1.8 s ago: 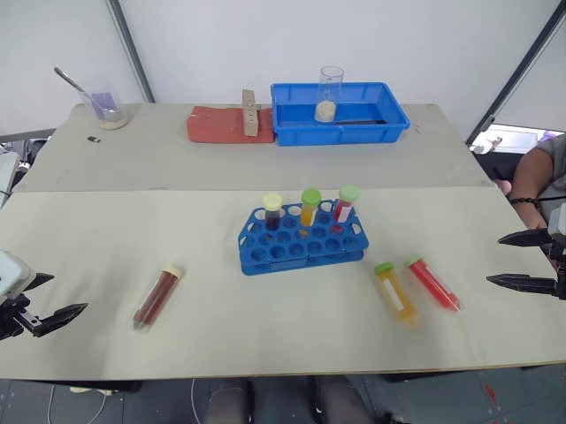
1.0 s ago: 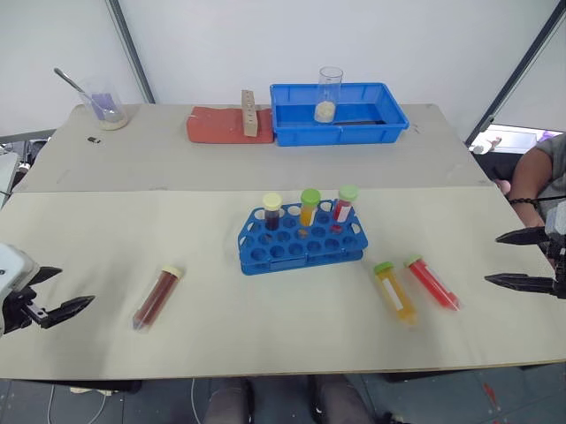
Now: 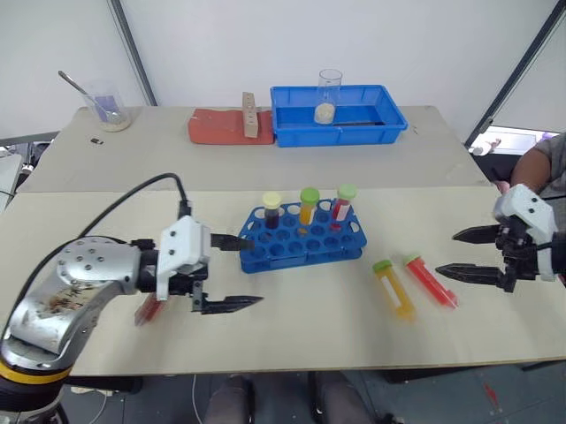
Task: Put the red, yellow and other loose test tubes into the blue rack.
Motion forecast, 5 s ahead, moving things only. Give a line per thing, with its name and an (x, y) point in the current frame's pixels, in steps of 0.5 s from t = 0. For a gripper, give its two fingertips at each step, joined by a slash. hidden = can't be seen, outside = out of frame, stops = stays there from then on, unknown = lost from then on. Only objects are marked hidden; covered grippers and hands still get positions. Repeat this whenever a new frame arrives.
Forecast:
red test tube with green cap: (433, 283) (433, 283) (435, 280) (431, 258) (395, 220) (373, 219) (350, 218) (348, 217) (352, 215) (354, 225) (356, 231)
left gripper: (264, 298)/(255, 245) (291, 310)/(287, 254) (306, 318)/(305, 260) (296, 300)/(289, 246) (278, 266)/(266, 220) (282, 271)/(272, 223) (286, 276)/(277, 226) (288, 273)/(278, 224) (291, 267)/(279, 220) (291, 274)/(278, 226) (288, 296)/(281, 245)
right gripper: (435, 269)/(451, 238) (421, 279)/(443, 256) (416, 282)/(438, 267) (416, 261)/(431, 248) (381, 224)/(398, 210) (360, 221)/(377, 208) (338, 217)/(355, 206) (336, 215)/(354, 206) (341, 212)/(360, 208) (349, 233)/(375, 219) (370, 263)/(400, 242)

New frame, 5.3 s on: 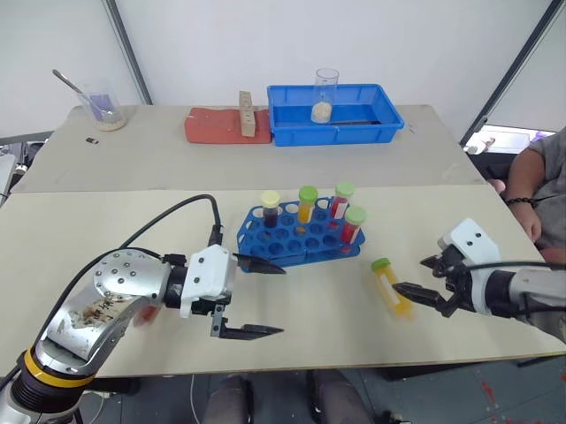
yellow test tube with green cap: (396, 292) (396, 292) (398, 297) (386, 284) (329, 218) (319, 219) (316, 222) (315, 231) (317, 236) stops
left gripper: (285, 329)/(287, 272) (299, 339)/(303, 280) (288, 318)/(285, 264) (272, 294)/(263, 244) (256, 272)/(245, 224) (263, 278)/(252, 230) (264, 279)/(253, 231) (256, 270)/(242, 226) (230, 272)/(218, 239) (196, 285)/(188, 266) (170, 296)/(164, 287)
right gripper: (392, 285)/(419, 262) (375, 283)/(402, 269) (379, 291)/(399, 279) (371, 279)/(387, 269) (317, 210)/(337, 202) (309, 214)/(328, 208) (306, 218)/(325, 213) (304, 239)/(331, 225) (299, 269)/(324, 241) (292, 300)/(304, 258) (285, 324)/(287, 272)

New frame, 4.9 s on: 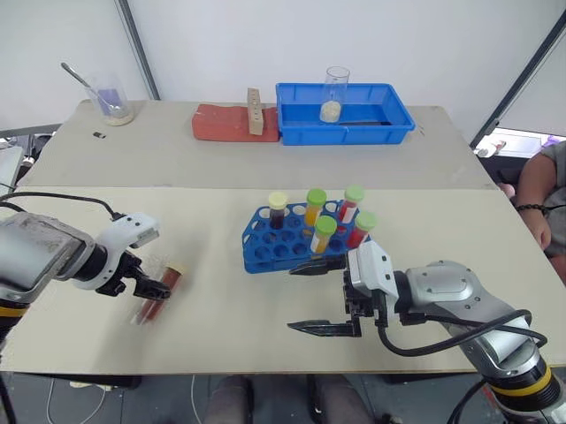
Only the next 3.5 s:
brown test tube with cream cap: (157, 298) (157, 295) (164, 292) (242, 212) (280, 216) (281, 223) (282, 231) (282, 238)
left gripper: (169, 295)/(164, 287) (175, 300)/(164, 287) (174, 292)/(166, 284) (251, 218)/(245, 205) (293, 220)/(281, 207) (292, 231)/(276, 212) (291, 243)/(271, 217) (275, 258)/(254, 224)
right gripper: (287, 324)/(288, 272) (281, 322)/(284, 270) (279, 325)/(283, 273) (306, 319)/(311, 269) (339, 298)/(354, 255) (338, 296)/(354, 255) (337, 295)/(355, 255) (345, 286)/(363, 248)

